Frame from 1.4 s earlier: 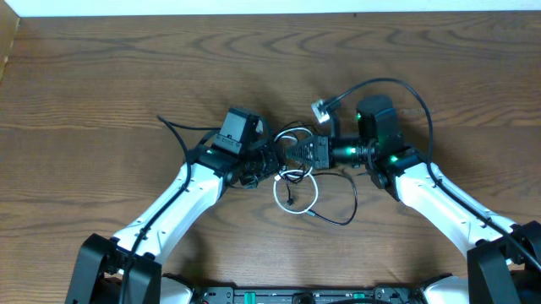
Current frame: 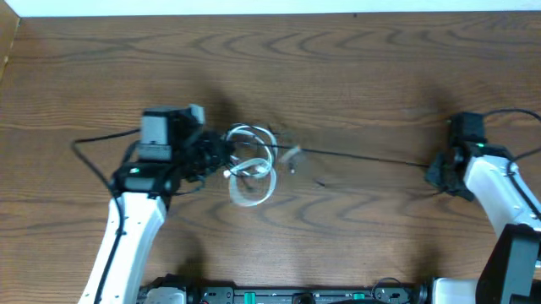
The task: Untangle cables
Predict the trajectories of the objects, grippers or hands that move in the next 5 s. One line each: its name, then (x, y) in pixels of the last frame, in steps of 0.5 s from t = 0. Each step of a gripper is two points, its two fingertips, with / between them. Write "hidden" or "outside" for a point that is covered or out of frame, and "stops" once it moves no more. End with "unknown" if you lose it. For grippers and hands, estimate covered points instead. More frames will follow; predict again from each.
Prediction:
white cable: (252, 162) (261, 158) (270, 154) (276, 154) (281, 157) (284, 152) (286, 165) (281, 171) (283, 165) (289, 166) (292, 166)
thick black cable: (296, 152) (301, 147) (306, 141) (309, 140) (311, 140) (311, 138) (311, 146) stops
thin black cable: (266, 155) (274, 152) (282, 149) (289, 148) (293, 149) (293, 147) (294, 154) (291, 155) (292, 152) (294, 155) (296, 156)
robot's left gripper: (229, 146)/(230, 145) (211, 141)/(212, 141) (267, 142)/(268, 142) (288, 145)/(290, 145) (295, 144)/(296, 144) (296, 138)/(297, 138) (294, 151)/(295, 151) (290, 153)/(291, 153) (292, 147)/(294, 147) (293, 151)/(294, 151) (293, 153)/(294, 153)
robot's right gripper: (449, 184)/(449, 184) (439, 167)/(439, 167) (346, 156)/(352, 155) (305, 164)/(309, 157) (295, 167)/(299, 169) (290, 174)/(294, 176) (294, 163)/(300, 165) (289, 168)/(299, 171) (284, 169)/(290, 171) (289, 175)/(289, 175) (351, 186)/(351, 186)

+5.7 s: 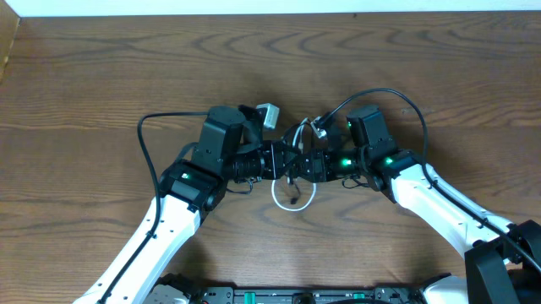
white cable: (296, 166) (303, 165) (310, 164) (304, 162) (286, 163) (266, 174) (285, 183) (294, 198) (291, 198) (290, 198) (288, 202)
thick black cable: (313, 149) (313, 147) (314, 146) (313, 149) (312, 154) (313, 155) (323, 160) (322, 171) stops
thin black cable: (298, 157) (297, 159) (296, 161) (298, 166) (294, 178) (271, 205) (286, 218) (286, 223) (281, 221) stops
robot's left gripper: (301, 153)/(302, 154) (310, 151)/(311, 151) (273, 140)/(274, 140) (233, 135)/(234, 134) (223, 138)/(224, 138) (245, 144)/(247, 144) (296, 159)/(305, 164) (277, 163)/(295, 168) (256, 168)/(277, 171) (239, 176)/(261, 173) (213, 186)/(235, 176)
robot's right gripper: (289, 168)/(297, 167) (309, 174)/(318, 174) (360, 178)/(380, 179) (394, 175)/(414, 180) (432, 175)/(453, 185) (359, 153)/(378, 155) (313, 165)/(326, 153) (324, 164)/(345, 158) (318, 187)/(337, 182) (295, 196)/(312, 183) (277, 209)/(291, 191)

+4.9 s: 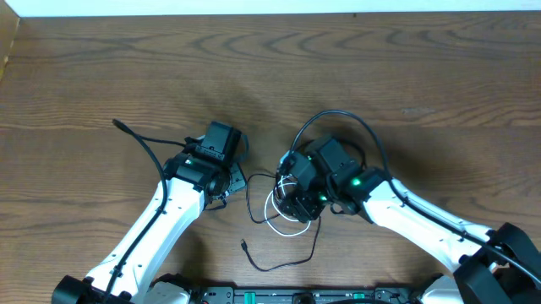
white cable: (288, 202) (288, 203) (288, 203) (286, 205) (276, 210) (283, 203) stops
robot's right gripper: (280, 208)/(294, 190) (280, 205)/(289, 195) (282, 203)/(287, 199) (271, 210)/(271, 210) (261, 212)/(261, 212) (288, 165)/(288, 165) (368, 109)/(368, 109) (333, 171)/(337, 171) (303, 197)/(312, 196) (297, 196)/(308, 195) (293, 198)/(300, 197)

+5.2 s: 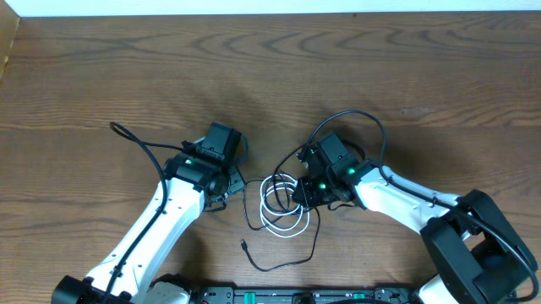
white cable: (284, 203) (285, 205) (293, 200) (295, 198) (295, 198) (295, 198) (290, 189) (286, 169) (301, 136) (320, 120) (337, 128)
thick black cable: (320, 173) (320, 173) (320, 173) (320, 173) (320, 173) (320, 173) (319, 170) (320, 165) (329, 162) (333, 163) (333, 164)
thin black cable: (280, 222) (280, 222) (280, 222) (280, 222) (280, 222) (280, 222) (279, 218) (279, 206) (288, 189) (295, 182) (295, 182)
robot's left gripper: (212, 190)/(234, 180) (211, 191)/(234, 181) (211, 191)/(234, 181) (212, 191)/(234, 181) (212, 191)/(234, 181) (212, 191)/(234, 181) (212, 191)/(234, 181) (212, 191)/(234, 181) (212, 191)/(234, 181) (213, 191)/(235, 181) (246, 169)/(268, 163)
robot's right gripper: (294, 198)/(299, 197) (297, 197)/(297, 197) (336, 103)/(336, 103) (337, 146)/(342, 146) (320, 185)/(326, 186) (309, 188)/(313, 189) (300, 181)/(300, 181) (289, 146)/(289, 146) (308, 101)/(308, 101) (339, 55)/(339, 55) (384, 66)/(384, 66)

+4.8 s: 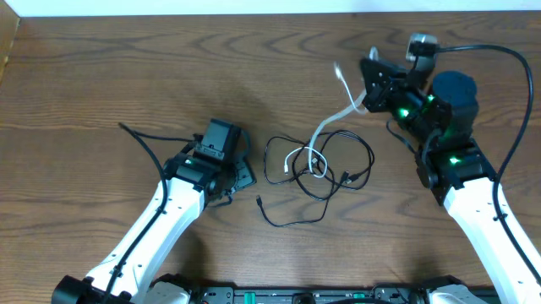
white cable: (334, 122) (342, 137) (342, 137) (344, 137) (370, 131) (396, 155) (404, 165) (382, 163) stops
thin black cable: (295, 182) (295, 182) (295, 182) (295, 182) (295, 182) (284, 180) (281, 180) (282, 181) (283, 182) (286, 186) (286, 186)
robot's left gripper: (227, 181)/(249, 173) (265, 161)/(286, 158) (280, 165)/(309, 179) (296, 178)/(315, 189) (293, 200)/(294, 201) (246, 189)/(248, 189) (245, 188)/(246, 188) (262, 183)/(263, 183) (271, 182)/(272, 182) (283, 184)/(284, 184) (285, 183)/(287, 183)
robot's right gripper: (363, 63)/(363, 63) (396, 70)/(396, 70) (395, 78)/(395, 78) (395, 79)/(395, 79) (432, 83)/(432, 83) (539, 131)/(539, 131) (530, 154)/(531, 154) (458, 103)/(468, 111) (355, 132)/(369, 135) (311, 147)/(322, 150) (300, 151)/(309, 155)

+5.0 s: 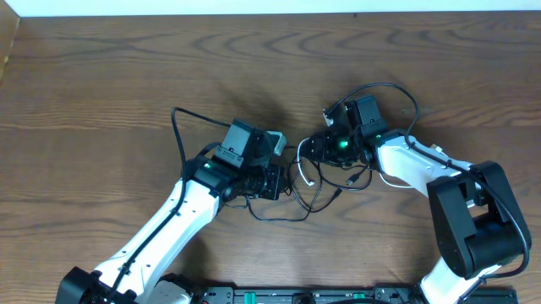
white cable: (380, 165) (380, 165) (381, 165) (383, 162) (387, 154) (403, 150) (435, 151) (462, 154) (482, 155) (490, 156) (490, 156)
robot's left gripper: (285, 183)/(287, 183) (284, 183)/(285, 183) (284, 182)/(286, 182) (304, 185)/(305, 186) (305, 196)/(307, 196) (294, 201)/(295, 201) (293, 195)/(295, 196) (294, 194)/(295, 195) (294, 194)/(295, 195) (294, 186)/(296, 187) (281, 145)/(283, 145)
robot's right gripper: (300, 151)/(309, 155) (302, 152)/(313, 158) (300, 145)/(310, 151) (292, 148)/(297, 151) (293, 127)/(293, 127) (404, 90)/(404, 90) (500, 118)/(500, 118) outside (525, 96)/(539, 108) (426, 108)/(443, 114) (349, 136)/(371, 133)

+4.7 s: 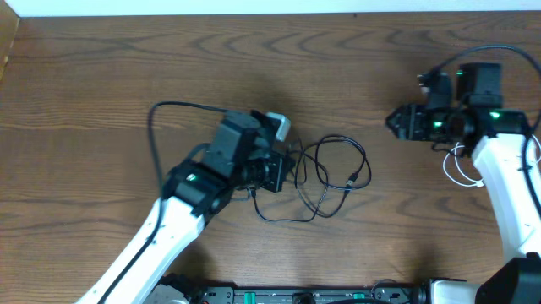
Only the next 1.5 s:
thick black cable: (333, 172) (328, 173) (323, 174) (320, 175)
robot's left gripper: (294, 164)/(295, 165) (277, 144)/(278, 145) stops
robot's right gripper: (389, 120)/(411, 122) (331, 149)/(352, 144) (297, 167)/(315, 159) (280, 160)/(298, 158)

